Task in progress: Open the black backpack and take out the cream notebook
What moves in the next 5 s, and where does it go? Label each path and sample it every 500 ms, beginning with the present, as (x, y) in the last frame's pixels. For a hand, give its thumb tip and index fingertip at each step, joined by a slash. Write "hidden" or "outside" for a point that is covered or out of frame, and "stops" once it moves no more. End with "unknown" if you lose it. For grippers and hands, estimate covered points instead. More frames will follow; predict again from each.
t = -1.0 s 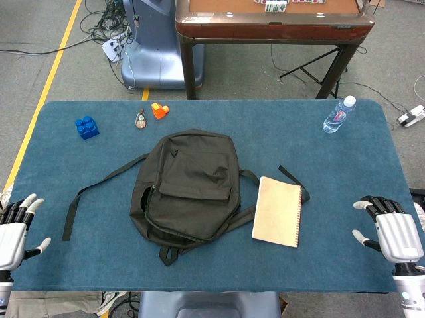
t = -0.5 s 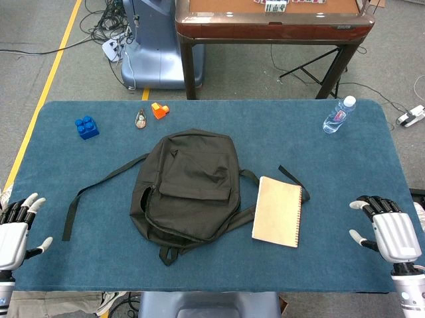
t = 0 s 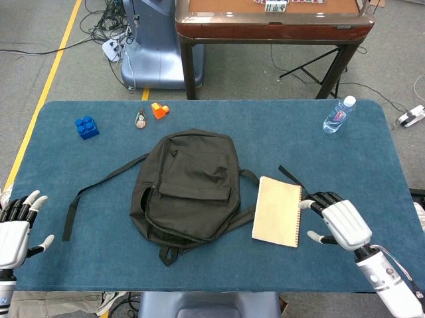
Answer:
left robot hand: (53, 236)/(46, 197) (48, 237)/(41, 197) (47, 238)/(40, 199) (46, 239)/(38, 200) (44, 238)/(37, 199) (80, 227)/(80, 194) (149, 223)/(158, 203) (182, 218)/(196, 202) (182, 209)/(197, 191) (181, 203)/(190, 185) (185, 198)/(191, 182)
right robot hand: (308, 233)/(299, 205) (248, 232)/(228, 209) (215, 231)/(186, 204) (203, 234)/(171, 205) (195, 217)/(190, 209) (201, 184)/(198, 166) (211, 166)/(211, 147) (210, 166)/(209, 148) (210, 169)/(208, 151) (212, 166)/(212, 148) (214, 157)/(216, 139)

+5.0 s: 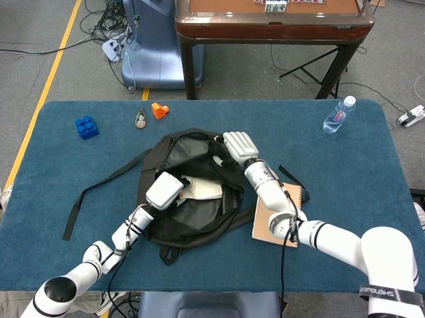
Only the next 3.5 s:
cream notebook with yellow spine: (198, 185) (198, 181) (193, 181) (173, 172) (152, 170) (137, 179) (151, 192) (142, 196)
left robot hand: (185, 198)/(191, 182) (184, 189)/(182, 175) (178, 185)/(175, 177) (150, 171)/(146, 166) (132, 164)/(129, 159) (137, 173)/(139, 166) (168, 205)/(170, 174) (116, 191)/(113, 154)
right robot hand: (214, 157)/(216, 139) (218, 152)/(222, 134) (221, 156)/(224, 138) (218, 176)/(219, 156) (222, 196)/(216, 175) (238, 201)/(220, 180) (268, 184)/(254, 159) (301, 182)/(291, 155)

